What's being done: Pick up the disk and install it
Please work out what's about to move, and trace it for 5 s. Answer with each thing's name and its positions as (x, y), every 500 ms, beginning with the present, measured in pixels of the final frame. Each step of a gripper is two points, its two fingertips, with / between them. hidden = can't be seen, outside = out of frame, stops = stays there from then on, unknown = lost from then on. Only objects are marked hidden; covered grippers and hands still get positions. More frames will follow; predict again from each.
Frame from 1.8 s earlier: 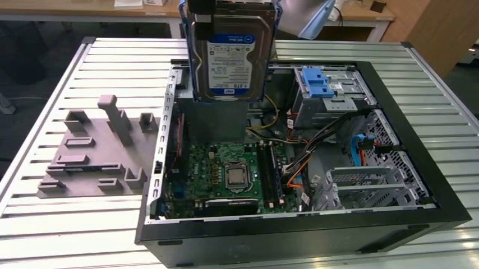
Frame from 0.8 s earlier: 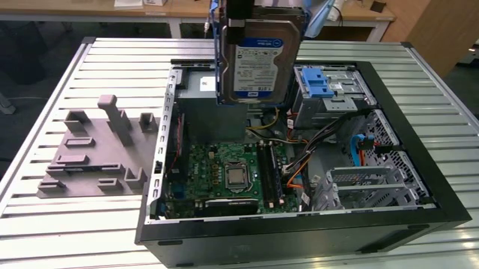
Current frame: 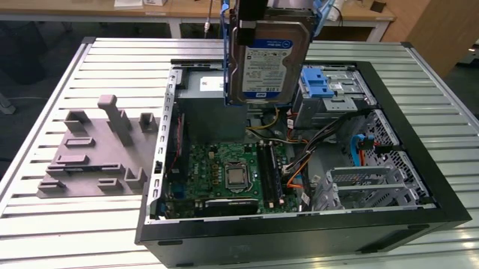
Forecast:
hard disk in blue caddy: (268, 58) (272, 59) (276, 60) (280, 61) (284, 61) stops
gripper: (245, 32)/(246, 43) (249, 33)/(250, 45) (259, 35)/(262, 46) (261, 35)/(264, 47) stops

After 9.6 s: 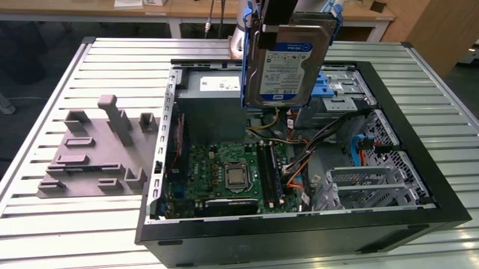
hard disk in blue caddy: (286, 61) (286, 62) (287, 62) (287, 62) (287, 63) (289, 64) (291, 66) (293, 68) (296, 71) (299, 75) (302, 78)
gripper: (264, 35)/(267, 47) (264, 35)/(267, 47) (264, 35)/(267, 47) (264, 35)/(267, 47) (264, 35)/(267, 47) (265, 38)/(268, 50) (267, 39)/(269, 51) (271, 40)/(274, 52) (272, 46)/(275, 58) (275, 50)/(278, 63) (280, 51)/(284, 64)

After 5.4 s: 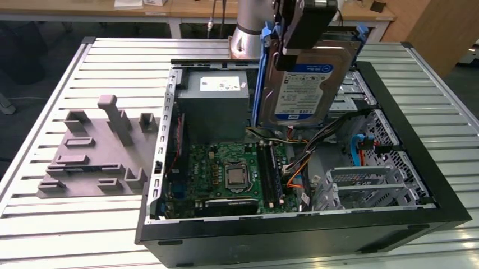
hard disk in blue caddy: (304, 81) (308, 89) (311, 95) (314, 101) (317, 107) (320, 114) (323, 119) (327, 122) (330, 124) (332, 127) (336, 129)
gripper: (281, 54)/(285, 67) (283, 63)/(287, 77) (287, 67)/(291, 82) (290, 73)/(294, 88) (291, 80)/(296, 96) (295, 86)/(300, 102) (298, 91)/(303, 108) (300, 94)/(306, 111) (305, 95)/(311, 112) (306, 100)/(312, 118) (313, 101)/(319, 119)

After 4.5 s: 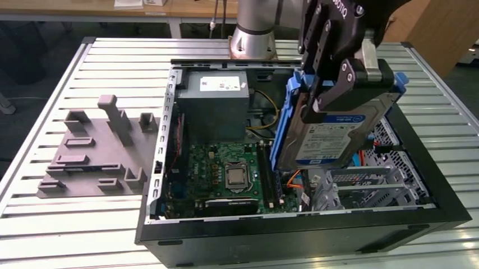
hard disk in blue caddy: (332, 127) (336, 129) (339, 132) (343, 134) (349, 136) (358, 136) (361, 136) (361, 136) (369, 136) (374, 135) (374, 135)
gripper: (306, 100)/(312, 118) (313, 101)/(319, 119) (315, 104)/(322, 122) (318, 108)/(324, 126) (324, 110)/(330, 128) (335, 111)/(342, 128) (337, 111)/(345, 129) (338, 111)/(345, 129) (351, 110)/(359, 128) stops

